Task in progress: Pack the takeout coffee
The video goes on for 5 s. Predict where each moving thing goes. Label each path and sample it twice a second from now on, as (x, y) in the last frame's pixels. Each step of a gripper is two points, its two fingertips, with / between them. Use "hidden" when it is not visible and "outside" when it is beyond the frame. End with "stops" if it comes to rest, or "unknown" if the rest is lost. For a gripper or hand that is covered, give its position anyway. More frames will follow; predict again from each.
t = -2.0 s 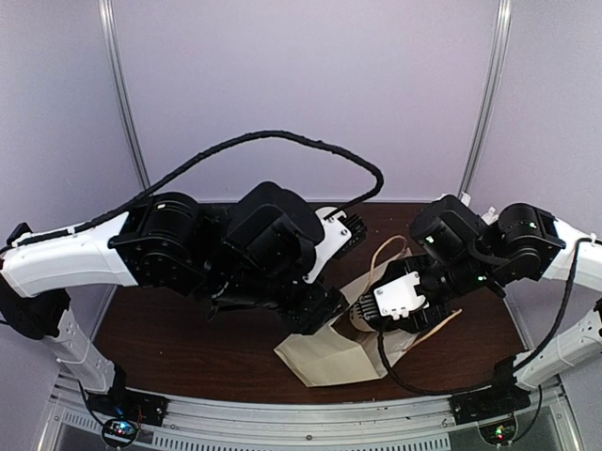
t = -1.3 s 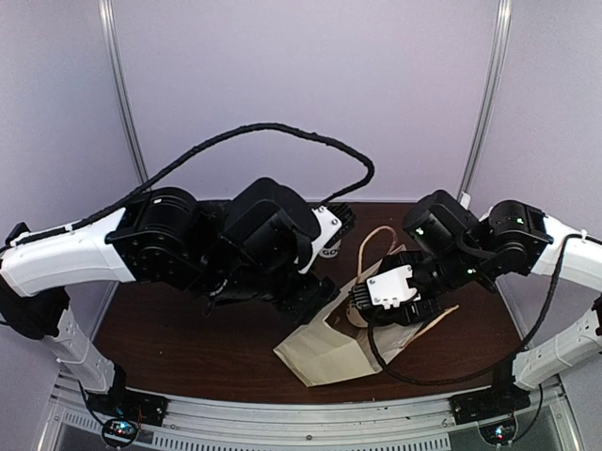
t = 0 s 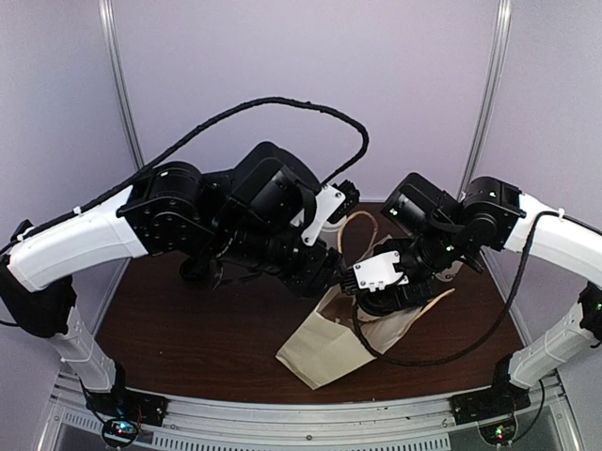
paper bag with handles: (347, 320) (346, 319) (343, 318) (331, 303) (331, 299) (345, 303) (361, 324) (368, 333) stops
coffee cup with black lid: (372, 299) (369, 295) (369, 294) (358, 288) (357, 287) (369, 298) (383, 316) (389, 320) (388, 312) (393, 319) (390, 318)
brown cardboard cup carrier: (340, 325) (340, 326) (340, 326) (333, 314) (332, 312) (339, 316) (353, 325) (357, 328) (356, 326) (359, 333) (358, 335)
robot's left gripper: (323, 258)/(344, 276) (304, 257)/(329, 278) (318, 279)/(332, 292) (310, 254)/(310, 254) (312, 255)/(312, 255) (321, 239)/(331, 269) (257, 184)/(283, 220) (249, 201)/(276, 230) (253, 194)/(280, 218) stops
robot's right gripper: (384, 308)/(374, 274) (380, 300)/(372, 266) (379, 299)/(371, 265) (371, 292)/(363, 258) (372, 295)/(362, 261) (380, 299)/(369, 265) (402, 319)/(383, 288) (403, 322)/(386, 289) (408, 326)/(392, 291) (413, 336)/(396, 303) (404, 329)/(388, 297)

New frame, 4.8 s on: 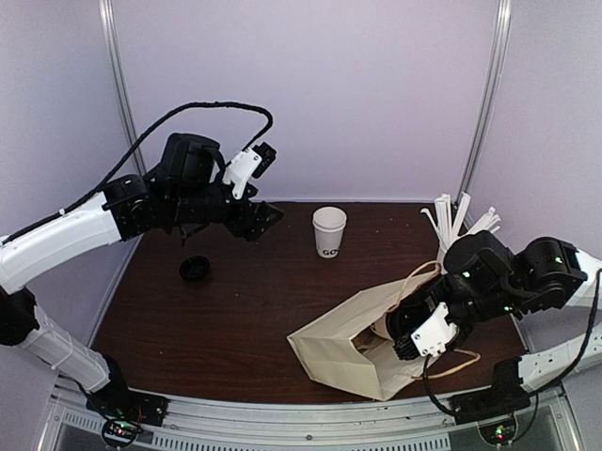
paper bag with handles: (367, 337) (359, 330) (357, 317) (348, 300) (341, 293) (338, 290) (336, 288) (336, 286) (336, 283) (340, 279) (346, 281)
coffee cup with black lid: (397, 322) (378, 311) (370, 304) hidden hidden hidden hidden hidden hidden (354, 284) (357, 285)
brown cardboard cup carrier: (362, 338) (353, 330) (348, 321) hidden hidden hidden hidden hidden hidden hidden hidden
robot's left gripper: (256, 193)/(281, 215) (252, 194)/(277, 216) (247, 201)/(272, 223) (244, 210)/(269, 231) (236, 203)/(262, 223) (234, 203)/(260, 222) (238, 206)/(263, 225) (245, 208)/(269, 227) (255, 214)/(277, 233) (261, 221)/(282, 240) (281, 210)/(303, 227)
robot's right gripper: (417, 336)/(401, 304) (392, 324)/(377, 292) (386, 326)/(371, 296) (372, 311)/(360, 283) (361, 298)/(351, 273) (360, 300)/(351, 276) (354, 300)/(350, 274) (352, 297)/(349, 271) (353, 295)/(352, 267) (357, 300)/(358, 264) (358, 298)/(361, 262)

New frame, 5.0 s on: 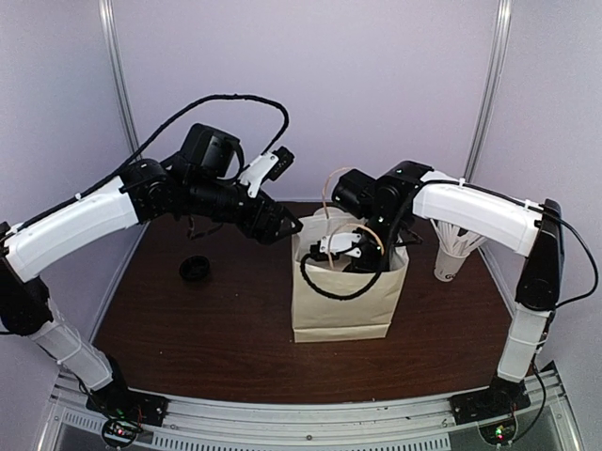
paper bag with handles: (345, 280) (354, 291) (355, 291) (353, 289) (346, 285) (340, 280) (333, 291) (329, 284) (317, 262) (317, 262) (312, 256)
coffee cup with black lid: (357, 285) hidden hidden hidden hidden (354, 288) (345, 289) (340, 286) (330, 271) (330, 271) hidden
robot's left gripper: (278, 211)/(301, 228) (300, 217)/(318, 230) (307, 220)/(323, 231) (321, 222)/(331, 231) (333, 235)/(336, 239) (319, 230)/(319, 230) (305, 252)/(305, 252) (302, 257)/(302, 257) (295, 226)/(296, 228) (281, 207)/(300, 228) (277, 201)/(296, 223)
robot's right gripper: (358, 298)/(360, 262) (360, 288)/(362, 250) (363, 254)/(367, 214) (385, 217)/(388, 181) (428, 202)/(434, 172) (429, 209)/(438, 183) (421, 212)/(430, 189) (422, 213)/(432, 190) (444, 221)/(460, 203) (459, 239)/(475, 222) (461, 240)/(471, 231)

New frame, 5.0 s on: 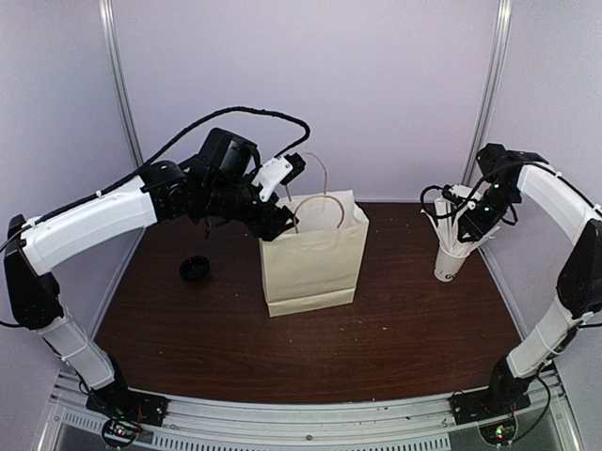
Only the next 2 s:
white wrapped straw: (465, 242) (467, 233) (465, 196) (400, 192) (332, 189)
robot's left gripper: (277, 201)/(296, 223) (272, 198)/(292, 219) (252, 173)/(276, 194) (236, 167)/(262, 187) (198, 171)/(227, 191)
robot's right gripper: (461, 240)/(471, 231) (469, 222)/(469, 222) (484, 175)/(484, 175) (459, 129)/(459, 129) (358, 161)/(358, 161)

